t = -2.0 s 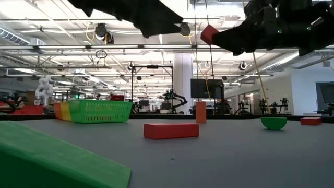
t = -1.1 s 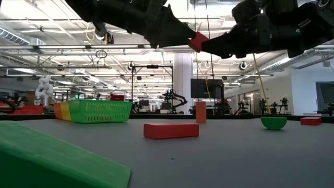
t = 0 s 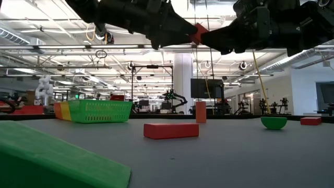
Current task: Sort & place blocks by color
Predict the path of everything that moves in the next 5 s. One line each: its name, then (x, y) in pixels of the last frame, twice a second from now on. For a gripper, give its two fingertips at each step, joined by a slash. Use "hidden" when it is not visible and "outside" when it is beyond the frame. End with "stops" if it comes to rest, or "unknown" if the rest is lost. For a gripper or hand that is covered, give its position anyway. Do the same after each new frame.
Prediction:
red cube: (199, 34) (199, 34) (163, 38) (120, 52) (95, 79) hidden hidden hidden hidden hidden hidden
robot's left gripper: (193, 40)/(197, 32) (198, 39)/(200, 34) (178, 32)/(180, 28) (114, 51)/(119, 52) (93, 81)/(99, 82) (79, 95)/(87, 98) (86, 92)/(97, 96) (136, 72)/(141, 65) (139, 74)/(143, 61) (161, 85)/(167, 70) (172, 79)/(180, 78)
robot's right gripper: (199, 37)/(197, 40) (200, 36)/(197, 40) (200, 51)/(199, 54) (199, 48)/(200, 51) (199, 49)/(200, 52) (199, 49)/(200, 52) (199, 49)/(200, 52) (199, 52)/(202, 55) (202, 67)/(208, 70) (203, 69)/(208, 72) (211, 93)/(215, 93)

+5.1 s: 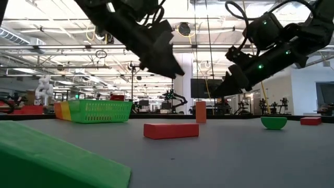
orange block: (201, 112) (201, 112) (201, 112) (201, 112) (200, 112) (200, 112) (199, 112) (181, 103) (162, 93) (147, 86) hidden
robot's left gripper: (177, 77)/(184, 74) (188, 76)/(194, 68) (200, 88)/(207, 81) (201, 96)/(211, 92) (191, 100)/(203, 97) (194, 105)/(205, 104) (196, 107)/(207, 105) (199, 113)/(206, 112) (200, 104)/(205, 103) (130, 86)/(133, 88) (99, 98)/(102, 101)
robot's right gripper: (210, 96)/(214, 96) (210, 98)/(214, 98) (208, 102)/(212, 102) (215, 112)/(219, 111) (212, 108)/(216, 107) (210, 107)/(214, 106) (210, 106)/(214, 106) (210, 106)/(214, 105) (212, 109)/(216, 108) (213, 110)/(217, 108) (211, 107)/(215, 106)

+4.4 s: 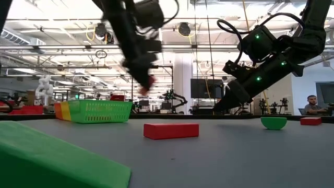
green half-round block: (273, 123) (273, 123) (273, 123) (273, 123) (273, 123) (275, 122) (277, 120) (268, 122) (256, 119) (257, 121) (251, 114)
robot's left gripper: (145, 89)/(148, 90) (99, 95)/(102, 97) (104, 93)/(112, 99) (141, 79)/(150, 79) (167, 67)/(173, 59) (169, 70)/(172, 62) stops
robot's right gripper: (213, 110)/(217, 108) (212, 109)/(216, 108) (209, 105)/(214, 105) (215, 98)/(218, 100) (246, 91)/(245, 95) (273, 114)/(269, 112) (277, 120)/(275, 119) (274, 128)/(273, 126) (257, 120)/(258, 119) (250, 119)/(252, 117) (255, 126)/(256, 125)

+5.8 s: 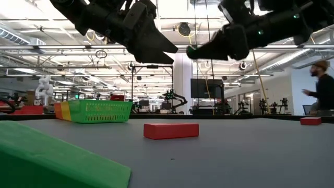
green half-round block: (194, 53) (193, 54) (193, 56) (193, 57) (191, 55) (181, 58) (178, 61) (157, 67) (131, 74) (106, 80) hidden
robot's left gripper: (174, 62)/(177, 51) (180, 49)/(182, 31) (183, 62)/(190, 39) (184, 64)/(192, 40) (183, 63)/(190, 48) (183, 64)/(190, 49) (181, 68)/(187, 56) (181, 67)/(184, 63) (164, 75)/(167, 72) (107, 83)/(110, 84) (90, 92)/(95, 95)
robot's right gripper: (187, 55)/(188, 54) (185, 52)/(185, 52) (183, 48)/(184, 47) (188, 62)/(189, 59) (187, 60)/(188, 57) (174, 63)/(175, 58) (174, 64)/(176, 59) (173, 64)/(176, 57) (178, 69)/(181, 61) stops

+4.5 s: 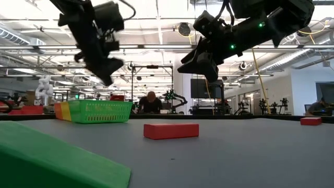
red rectangular block: (311, 121) (311, 121) (311, 121) (311, 121) (311, 121) (311, 121) (311, 121) (311, 121) (311, 121) (311, 121) (302, 121)
robot's left gripper: (107, 83)/(110, 84) (90, 92)/(95, 95) (96, 93)/(107, 97) (138, 64)/(143, 57) (144, 51)/(148, 42) stops
robot's right gripper: (179, 70)/(182, 62) (179, 70)/(182, 62) (178, 70)/(183, 63) (181, 83)/(183, 82) (208, 108)/(206, 110) (250, 103)/(254, 101) (301, 96)/(304, 92) (321, 109)/(323, 103) (314, 111)/(317, 106) (301, 113)/(306, 110) (308, 121)/(313, 118)

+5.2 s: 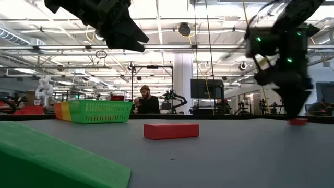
red rectangular block: (298, 122) (260, 122) (244, 122) (244, 122) (243, 122) (211, 93) (188, 30) (186, 23) (186, 19) stops
robot's left gripper: (145, 50)/(148, 41) (145, 50)/(148, 41) (145, 50)/(148, 42) (144, 51)/(147, 43) (144, 51)/(147, 43) (145, 49)/(149, 41) (157, 33)/(160, 22) (176, 14)/(182, 2) (179, 21)/(187, 13) (184, 15)/(192, 6) (187, 17)/(190, 13)
robot's right gripper: (287, 119)/(293, 118) (240, 108)/(244, 115) (230, 101)/(223, 102) (244, 115)/(237, 113) (248, 122)/(242, 120) (207, 87)/(205, 88) (187, 30)/(186, 32) (184, 25)/(184, 27) (184, 21)/(184, 24) (184, 22)/(184, 25) (184, 22)/(183, 26)

